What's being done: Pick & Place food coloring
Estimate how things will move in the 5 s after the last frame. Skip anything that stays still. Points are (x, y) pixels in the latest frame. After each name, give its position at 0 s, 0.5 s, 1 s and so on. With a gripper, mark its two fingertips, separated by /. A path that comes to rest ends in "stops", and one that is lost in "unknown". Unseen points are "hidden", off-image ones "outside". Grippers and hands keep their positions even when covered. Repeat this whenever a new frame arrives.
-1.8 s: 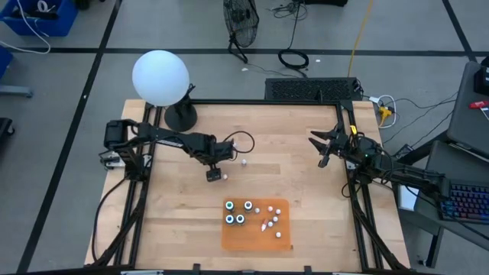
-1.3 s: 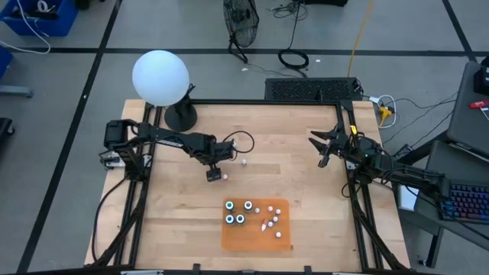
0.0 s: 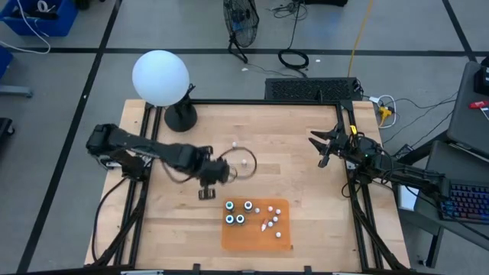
robot's left gripper: (215, 173)/(215, 177) (225, 214)/(224, 217) (230, 231)/(230, 235) (235, 232)/(234, 236) (235, 232)/(234, 241) (233, 232)/(232, 245) (231, 195)/(230, 209) (233, 164)/(232, 176) (237, 138)/(237, 149) stops

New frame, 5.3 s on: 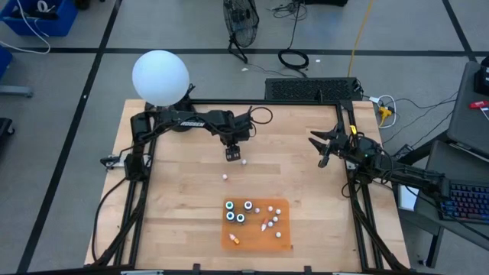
robot's left gripper: (234, 141)/(236, 151) (236, 145)/(236, 147) (237, 155)/(237, 157) (253, 201)/(252, 204) (260, 222)/(259, 225) (258, 221)/(258, 224) (256, 220)/(255, 227) (258, 215)/(256, 228) (246, 166)/(245, 177) (245, 153)/(244, 163) (244, 157)/(244, 166)

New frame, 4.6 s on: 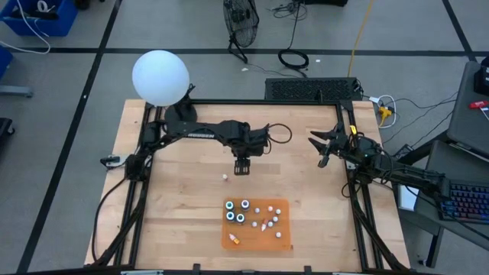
robot's left gripper: (245, 154)/(245, 164) (244, 157)/(244, 166) (244, 159)/(244, 168) (245, 160)/(245, 168) (244, 163)/(244, 165) (254, 174)/(253, 178) (259, 196)/(258, 200) (264, 208)/(263, 211) (265, 212)/(264, 215) (264, 209)/(262, 214) (265, 205)/(262, 216)

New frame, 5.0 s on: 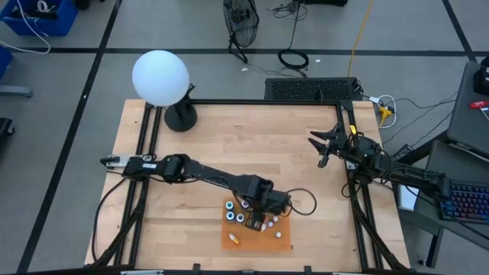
robot's left gripper: (265, 205)/(262, 216) (245, 179)/(244, 189) (239, 179)/(238, 188) (221, 168)/(222, 177) (225, 173)/(226, 182) (226, 172)/(227, 180) (227, 174)/(227, 179) (227, 176)/(227, 178) (227, 175)/(227, 177) (229, 176)/(229, 178) (240, 206)/(239, 209)

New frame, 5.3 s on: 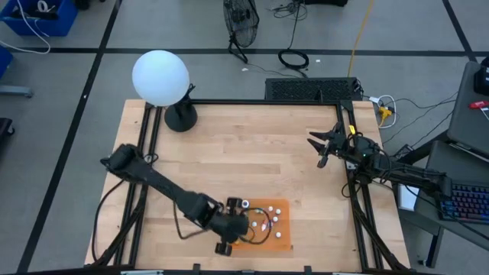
robot's left gripper: (245, 228)/(244, 231) (255, 239)/(255, 242) (255, 242)/(254, 245) (248, 239)/(248, 241) (249, 241)/(248, 244) (248, 243)/(247, 245) (247, 242)/(246, 244) (246, 238)/(245, 240) (246, 238)/(245, 243) (247, 239)/(246, 246) (247, 237)/(245, 249)

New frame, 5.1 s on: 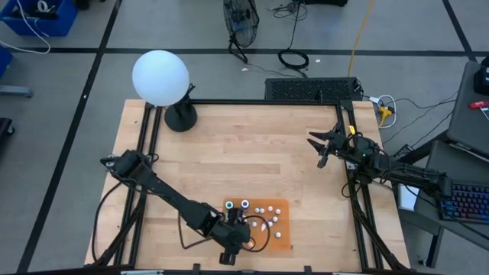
robot's left gripper: (247, 236)/(245, 249) (237, 208)/(234, 221) (207, 169)/(206, 181) (192, 160)/(191, 170) stops

